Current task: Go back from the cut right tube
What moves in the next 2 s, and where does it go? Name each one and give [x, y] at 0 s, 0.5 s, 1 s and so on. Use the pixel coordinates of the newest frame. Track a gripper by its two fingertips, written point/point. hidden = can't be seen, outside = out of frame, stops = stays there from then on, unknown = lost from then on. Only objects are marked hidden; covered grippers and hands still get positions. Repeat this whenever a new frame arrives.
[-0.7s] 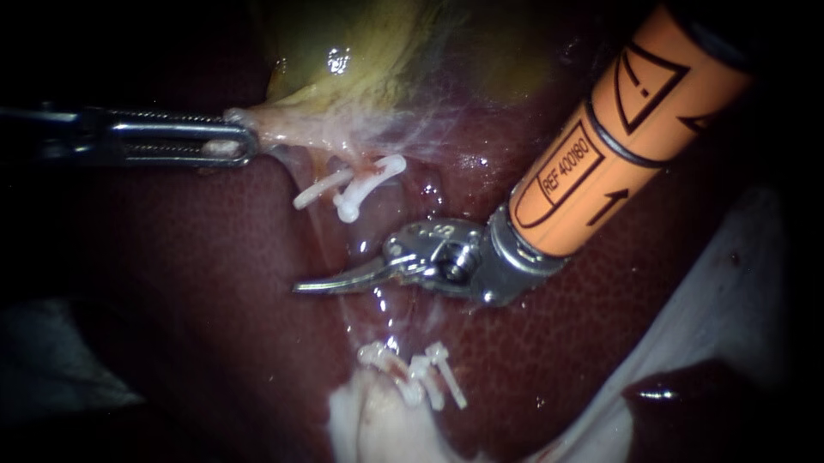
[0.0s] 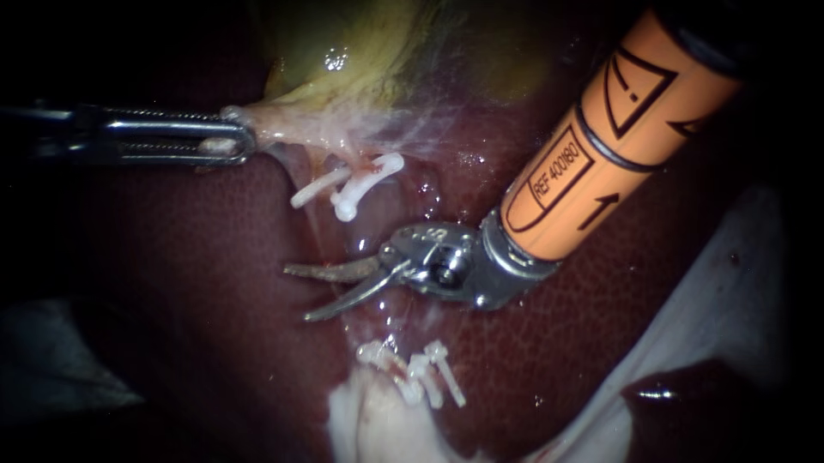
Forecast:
yellow-green gallbladder with clipped tubes: [391, 73] [390, 73] [391, 74] [396, 77] [411, 84]
left gripper: [249, 126]/[252, 148] [246, 128]/[250, 149] [246, 129]/[250, 151] [261, 137]/[265, 159] [306, 162]/[309, 184]
right gripper: [283, 269]/[305, 318] [373, 250]/[383, 322] [462, 225]/[470, 304] [495, 221]/[501, 302] [503, 221]/[506, 302]

